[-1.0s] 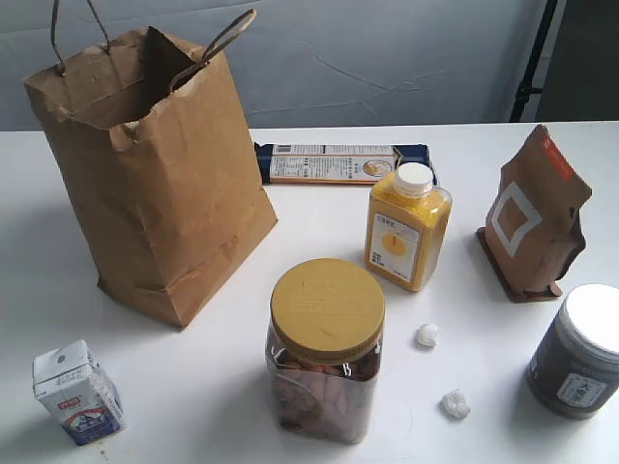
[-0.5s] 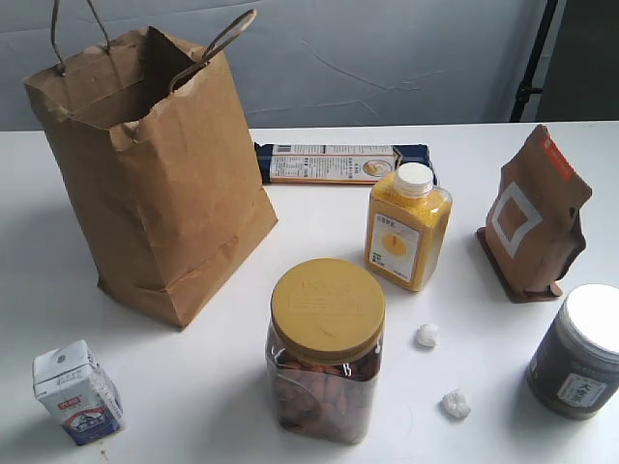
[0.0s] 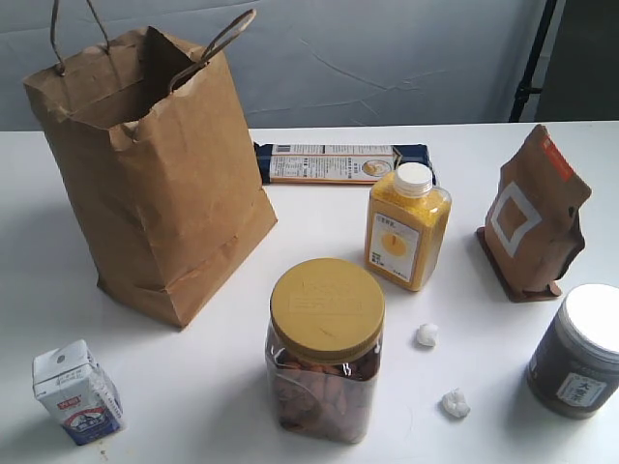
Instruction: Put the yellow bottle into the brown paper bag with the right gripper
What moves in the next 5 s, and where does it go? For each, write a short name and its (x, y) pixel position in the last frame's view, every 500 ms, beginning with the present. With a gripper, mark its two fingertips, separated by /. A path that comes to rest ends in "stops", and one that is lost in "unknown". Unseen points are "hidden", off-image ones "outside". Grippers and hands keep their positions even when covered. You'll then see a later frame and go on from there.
yellow bottle with white cap: (408, 228) (408, 228) (408, 228) (398, 195) (382, 140) (280, 63) (164, 32) (133, 66) hidden hidden hidden
robot's right gripper: outside (470, 217)/(526, 192) (386, 227)/(461, 181) (403, 226)/(443, 202) (384, 116)/(439, 90) outside outside (70, 8)/outside outside outside (260, 108)/(260, 108)

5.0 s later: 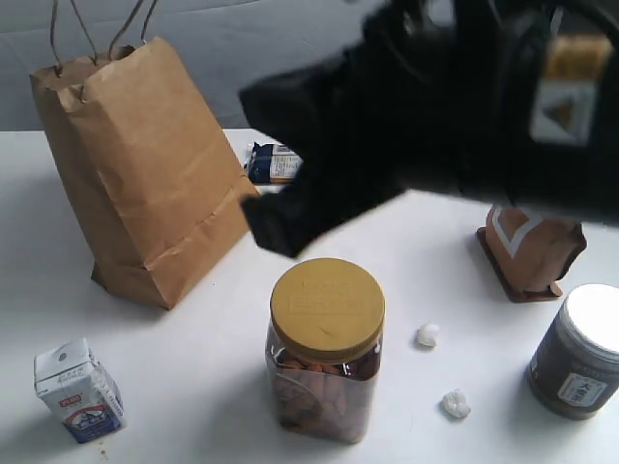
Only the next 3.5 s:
robot's right gripper: (260, 108)/(260, 108) (516, 209)/(516, 209) outside outside stops

